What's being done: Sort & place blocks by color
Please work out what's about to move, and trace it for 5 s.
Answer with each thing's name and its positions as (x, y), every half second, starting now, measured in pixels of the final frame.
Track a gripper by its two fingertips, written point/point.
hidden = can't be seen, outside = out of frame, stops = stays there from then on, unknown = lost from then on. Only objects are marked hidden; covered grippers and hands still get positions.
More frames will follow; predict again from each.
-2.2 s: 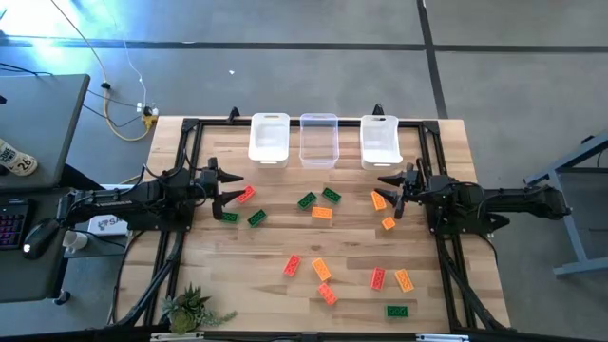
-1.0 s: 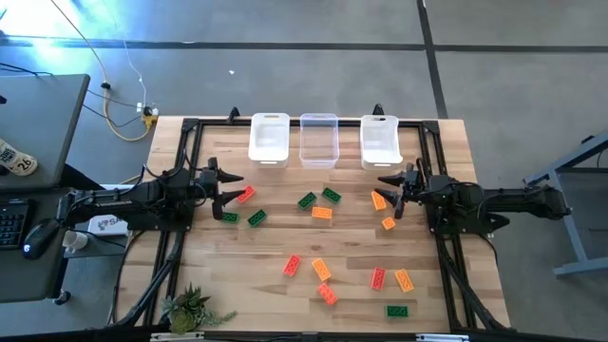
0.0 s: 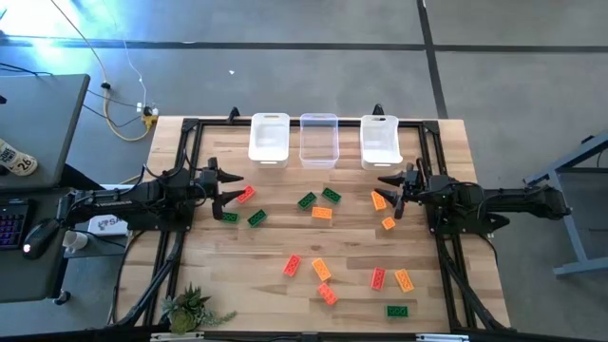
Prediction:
robot's right gripper: (374, 189)/(377, 179) (374, 189)/(377, 179) (374, 189)/(377, 179) (374, 189)/(377, 179) (375, 183)/(378, 176) (382, 174)/(385, 168) (377, 183)/(385, 180) (373, 195)/(383, 190) (372, 200)/(384, 195) stops

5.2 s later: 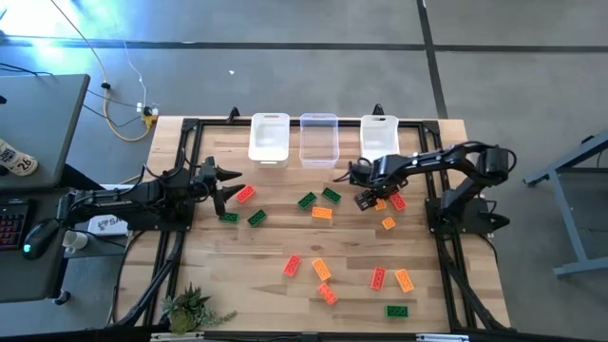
orange toy brick: (378, 199) (379, 197) (374, 175) (371, 137) hidden (372, 151) stops
robot's left gripper: (242, 175)/(245, 186) (242, 175)/(245, 185) (241, 169)/(244, 179) (239, 159)/(244, 170) (242, 170)/(247, 180) (252, 195)/(256, 206) (255, 207)/(260, 218) (255, 208)/(261, 218) (254, 209)/(261, 218) (255, 214)/(261, 223) (257, 216)/(261, 221)
robot's right gripper: (373, 202)/(383, 196) (374, 200)/(379, 196) (360, 184)/(365, 181) (371, 133)/(376, 130) (373, 141)/(379, 138) (373, 143)/(380, 139) (371, 144)/(382, 138) stops

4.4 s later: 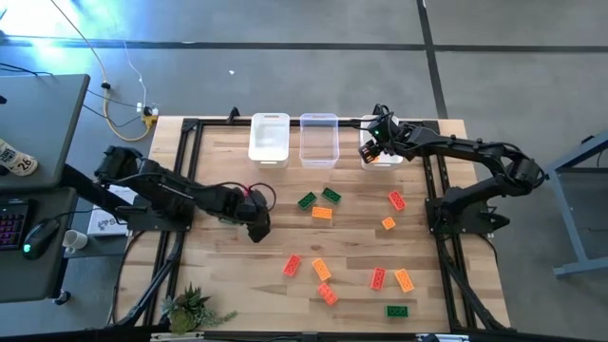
robot's left gripper: (255, 213)/(261, 222) (255, 215)/(260, 222) (260, 214)/(263, 219) (271, 188)/(275, 194) (265, 156)/(269, 160) (259, 142)/(264, 146) (263, 138)/(269, 142) (263, 135)/(268, 140) (262, 131)/(270, 138) (270, 132)/(278, 140) (273, 132)/(280, 139)
robot's right gripper: (370, 144)/(382, 138) (369, 146)/(380, 139) (363, 151)/(373, 145) (350, 173)/(358, 165) (345, 193)/(353, 185) (346, 206)/(355, 198) (372, 213)/(383, 207) (391, 207)/(405, 202) (392, 202)/(405, 198) (393, 205)/(405, 198) (394, 200)/(406, 192)

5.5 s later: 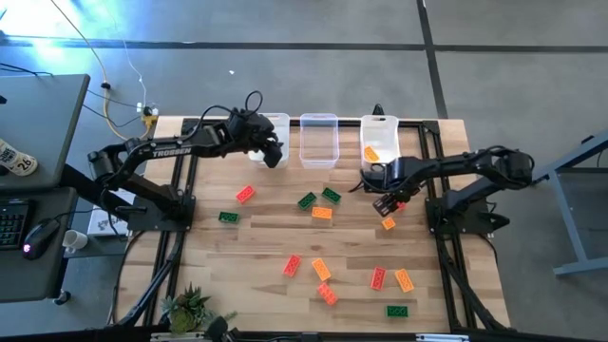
red toy brick: (396, 200) (396, 200) (397, 200) (393, 199) (371, 191) hidden (317, 132) (315, 143) (314, 149) (314, 155) (313, 157)
robot's left gripper: (276, 136)/(282, 144) (276, 136)/(283, 144) (276, 136)/(283, 144) (276, 136)/(283, 144) (276, 145)/(282, 153) (273, 165)/(279, 173) (259, 179)/(266, 187) (252, 188)/(259, 197) (249, 194)/(255, 204) (235, 201)/(241, 213) (229, 208)/(232, 222)
robot's right gripper: (395, 205)/(406, 197) (393, 203)/(404, 196) (392, 205)/(402, 198) (392, 203)/(397, 199) (352, 183)/(357, 179) (321, 153)/(326, 147) (313, 136)/(317, 130) (314, 143)/(317, 138) (314, 142)/(322, 131) (310, 139)/(317, 128) (306, 135)/(313, 122)

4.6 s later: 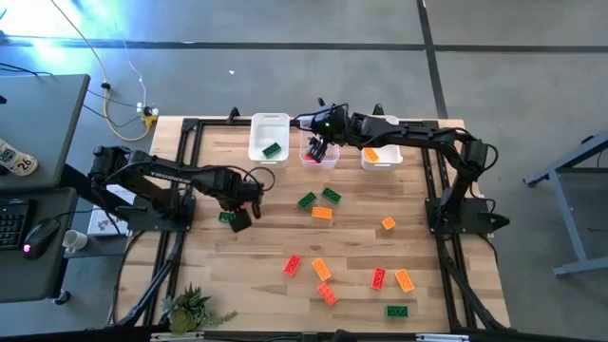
green toy brick: (228, 218) (228, 218) (228, 218) (228, 218) hidden hidden hidden (268, 205) (287, 201) (297, 198) (301, 198)
robot's left gripper: (234, 203)/(240, 216) (229, 208)/(230, 223) (222, 209)/(222, 223) (224, 208)/(225, 222) (224, 210)/(224, 222) (226, 213)/(226, 219) (244, 211)/(244, 217) (266, 205)/(266, 211) (289, 199)/(290, 206) (296, 193)/(297, 199) (299, 191)/(300, 198)
robot's right gripper: (308, 138)/(316, 126) (307, 135)/(313, 121) (307, 133)/(314, 120) (307, 133)/(313, 120) (307, 133)/(313, 120) (300, 153)/(306, 142) (297, 188)/(298, 174) (297, 202)/(296, 186) (297, 205)/(296, 189) (294, 205)/(293, 188) (296, 199)/(295, 187)

